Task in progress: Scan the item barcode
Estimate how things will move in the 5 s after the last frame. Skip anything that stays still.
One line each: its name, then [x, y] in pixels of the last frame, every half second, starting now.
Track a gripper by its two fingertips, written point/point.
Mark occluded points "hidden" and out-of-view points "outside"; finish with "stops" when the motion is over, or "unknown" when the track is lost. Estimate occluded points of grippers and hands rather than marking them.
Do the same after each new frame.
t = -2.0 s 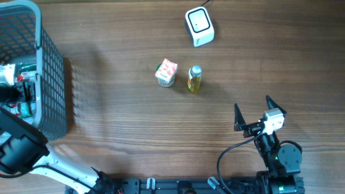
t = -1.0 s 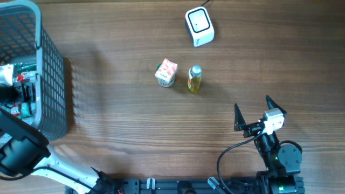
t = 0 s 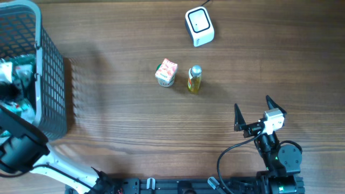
green and white packet: [15, 89] [34, 65] [100, 56] [129, 74] stops
robot's left gripper: [20, 93]/[23, 93] outside [117, 57]/[120, 57] [125, 71]/[137, 71] [106, 60]/[133, 59] [91, 101]/[91, 101] [48, 111]/[48, 111] [35, 108]/[35, 108] [63, 82]/[85, 68] [72, 83]/[98, 68] [72, 83]/[98, 68]

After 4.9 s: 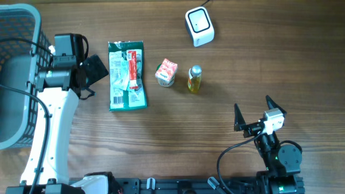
yellow bottle with silver cap: [195, 79] [195, 79] [195, 79] [195, 79] [195, 79] [195, 79] [195, 79] [195, 79] [205, 82] [221, 85] [224, 83]
robot's right gripper: [237, 105]/[266, 97] [236, 105]/[264, 97] [240, 101]/[269, 95] [227, 84]/[252, 79] [224, 77]/[241, 76] [203, 71]/[227, 65] [186, 72]/[209, 67] [189, 74]/[204, 71] [196, 76]/[205, 74] [214, 79]/[224, 77] [221, 74]/[232, 74]

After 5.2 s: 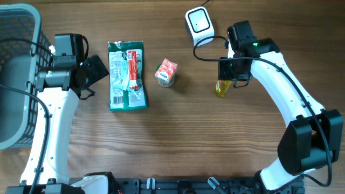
small red tissue pack: [167, 70] [167, 70] [167, 70] [167, 70] [167, 71] [163, 88] [160, 108] stops
robot's right gripper: [219, 75]/[233, 75] [215, 66]/[238, 66] [182, 56]/[202, 56] [166, 70]/[179, 69] [169, 75]/[169, 75] [169, 94]/[170, 94] [164, 110]/[165, 110] [155, 104]/[169, 98] [142, 107]/[156, 99] [143, 108]/[157, 100] [146, 107]/[160, 99]

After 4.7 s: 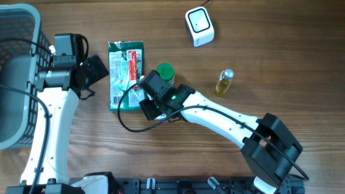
robot's right gripper: [144, 109]/[157, 101] [147, 106]/[160, 98] [152, 109]/[158, 106] [148, 106]/[156, 101] [157, 84]/[173, 76] [204, 65]/[234, 64] [220, 70]/[248, 75] [217, 73]/[242, 77] [217, 73]/[239, 77] [217, 75]/[237, 79] [220, 76]/[232, 78]

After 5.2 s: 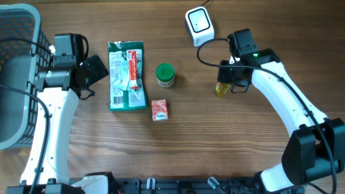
yellow bottle with silver cap: [225, 83] [202, 75] [195, 79] [198, 82] [206, 85] [214, 88] [216, 72] [213, 43] [211, 14] [208, 10] [206, 12]
robot's right gripper: [220, 76]/[231, 79] [209, 67]/[213, 69] [206, 69]/[206, 71] [204, 71]/[204, 73] [200, 75]/[202, 77] [215, 78]/[224, 79] [228, 62]/[239, 63] [206, 21]/[219, 16] [196, 11]/[205, 4] [196, 11]/[204, 5] [194, 12]/[202, 6]

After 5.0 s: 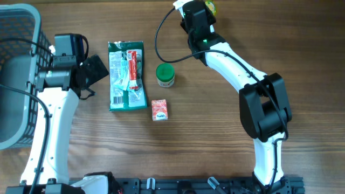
yellow bottle with silver cap: [206, 12] [237, 6] [284, 68] [286, 84] stops
jar with green lid: [165, 75] [165, 75] [165, 75] [165, 75] [165, 75] [165, 75] [165, 75] [165, 75] [167, 75] [171, 77] [173, 81]
robot's right gripper: [194, 12]/[202, 6] [239, 8]/[252, 6] [290, 63]/[301, 69] [286, 72]/[297, 79] [279, 62]/[304, 75] [205, 54]/[229, 54] [159, 68]/[185, 62] [153, 70]/[177, 66] [159, 76]/[183, 72] [159, 69]/[176, 67] [169, 82]/[185, 79]

